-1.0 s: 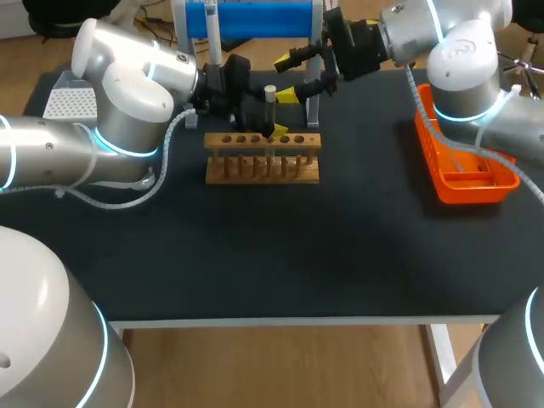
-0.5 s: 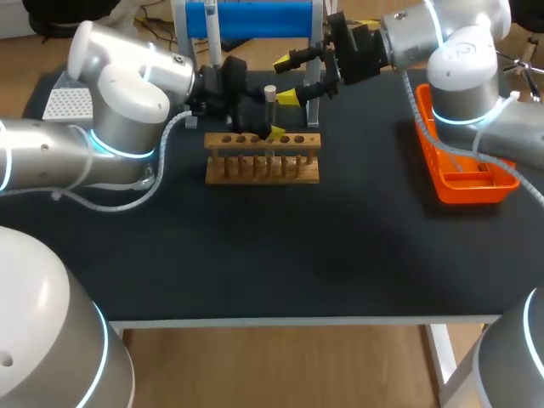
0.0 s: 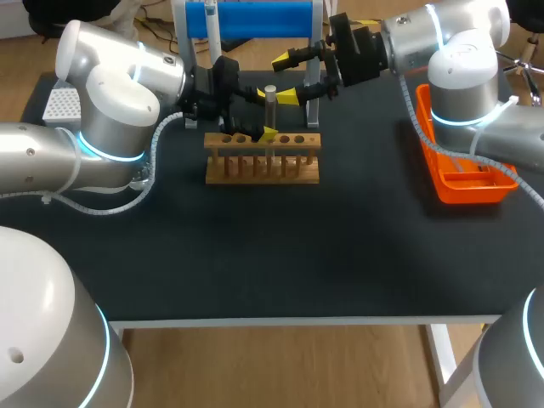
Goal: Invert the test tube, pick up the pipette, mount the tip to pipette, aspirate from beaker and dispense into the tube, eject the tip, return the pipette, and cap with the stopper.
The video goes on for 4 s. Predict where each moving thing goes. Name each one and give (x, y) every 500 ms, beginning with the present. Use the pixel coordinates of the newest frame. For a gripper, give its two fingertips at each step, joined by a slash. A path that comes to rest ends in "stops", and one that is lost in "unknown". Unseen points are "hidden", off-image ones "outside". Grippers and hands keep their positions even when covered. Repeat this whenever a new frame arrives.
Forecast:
robot's right gripper: (274, 98)/(269, 70) (273, 86)/(270, 70) (267, 81)/(267, 81) (263, 84)/(263, 84) (262, 84)/(262, 84) (261, 86)/(261, 86) (261, 83)/(261, 83) (269, 73)/(267, 67) (307, 99)/(300, 71)

